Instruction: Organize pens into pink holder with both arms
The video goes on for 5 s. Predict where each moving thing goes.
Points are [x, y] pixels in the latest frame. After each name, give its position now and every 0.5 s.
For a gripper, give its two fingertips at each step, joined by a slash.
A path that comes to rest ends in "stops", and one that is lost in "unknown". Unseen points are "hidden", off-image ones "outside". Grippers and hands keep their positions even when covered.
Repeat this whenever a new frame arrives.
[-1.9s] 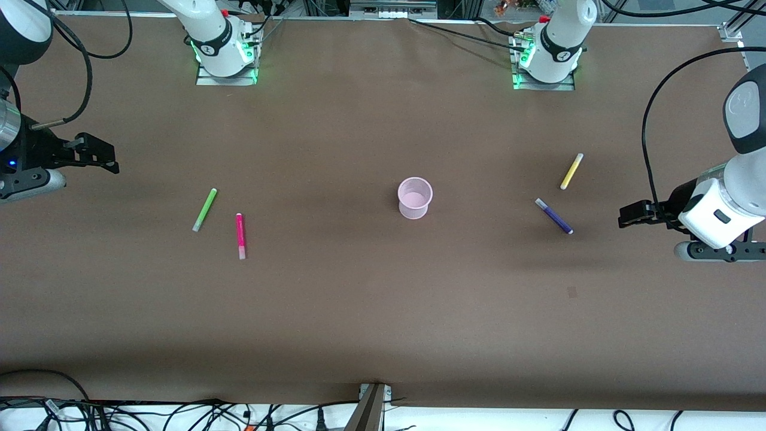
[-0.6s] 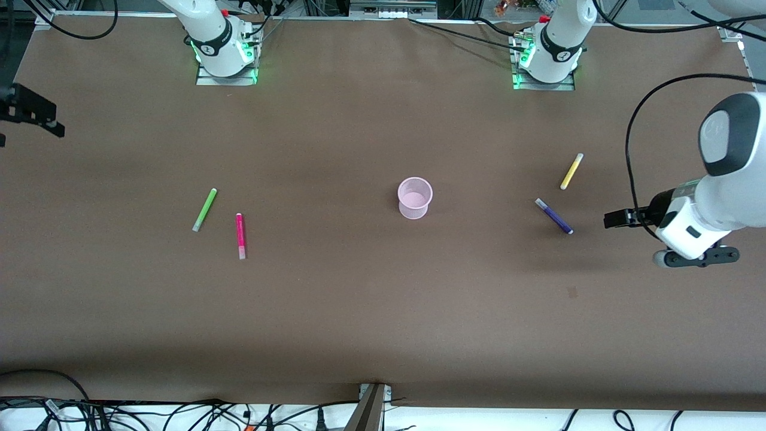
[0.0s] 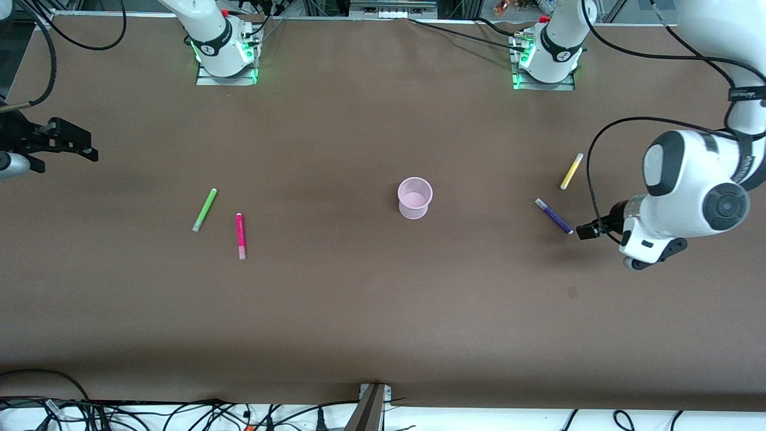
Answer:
purple pen: [554, 217] [554, 217] [554, 217] [554, 217] [554, 217] [553, 218] [552, 222] [531, 230] [495, 226] [456, 214] [445, 199]
robot's left gripper: [578, 230]/[609, 216] [563, 230]/[588, 213] [556, 233]/[579, 216] [551, 233]/[569, 220] [551, 232]/[566, 220] [550, 231]/[563, 221] [553, 229]/[558, 226] [542, 243]/[547, 240] [490, 239]/[495, 233] [455, 222]/[459, 217] [449, 202]/[452, 197]
robot's right gripper: [46, 167]/[95, 157] [64, 181]/[112, 169] [83, 188]/[129, 175] [84, 188]/[130, 175] [86, 188]/[132, 175] [88, 188]/[134, 174] [88, 188]/[134, 174] [94, 190]/[139, 176] [134, 213]/[174, 200] [168, 227]/[206, 219] [182, 226]/[217, 219]

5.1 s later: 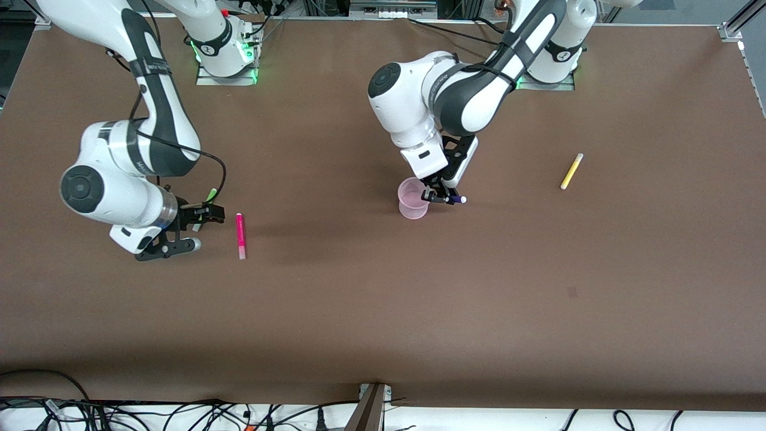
purple pen: [444, 198] [435, 193] [432, 193] [427, 194] [418, 198] stops
pink pen: [241, 236] [241, 236] [241, 236] [241, 236] [241, 236] [240, 236] [239, 236] [246, 233] [283, 220] [355, 186] [406, 165]
robot's left gripper: [449, 202]/[451, 197] [441, 198]/[444, 192] [438, 197]/[441, 192] [434, 198]/[438, 192] [427, 208]/[441, 183] [476, 229]/[499, 198] [546, 235]/[582, 212] [592, 226]/[634, 218] [600, 221]/[643, 219] [608, 222]/[651, 220] [612, 221]/[656, 219]
robot's right gripper: [185, 227]/[220, 220] [202, 220]/[233, 214] [210, 218]/[240, 212] [219, 217]/[244, 213] [223, 217]/[244, 213] [225, 219]/[245, 216] [231, 220]/[241, 218] [237, 218]/[243, 218] [277, 202]/[282, 203] [366, 163]/[371, 166] [426, 139]/[431, 143]

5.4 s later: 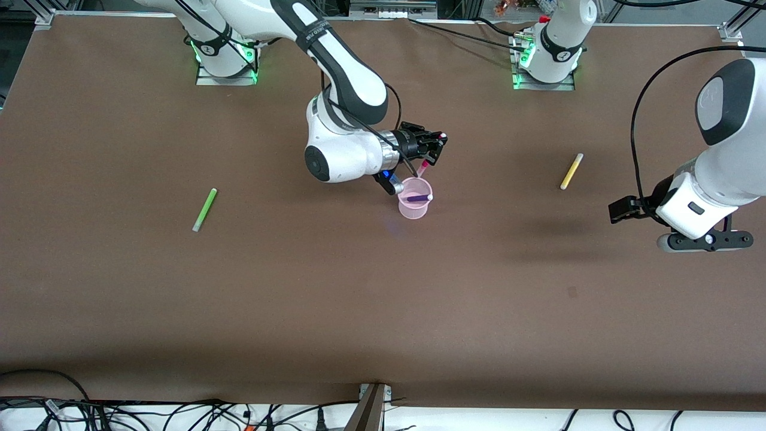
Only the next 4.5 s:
pink pen: [430, 157] [428, 167] [424, 174] [419, 183] [416, 189] stops
robot's right gripper: [440, 136]/[445, 140] [440, 148]/[445, 152] [434, 155]/[438, 158] [428, 160]/[435, 167] [413, 165]/[438, 183] [387, 192]/[416, 204] [372, 200]/[401, 211] [321, 202]/[354, 212] [244, 173]/[284, 178] [148, 143]/[193, 142]

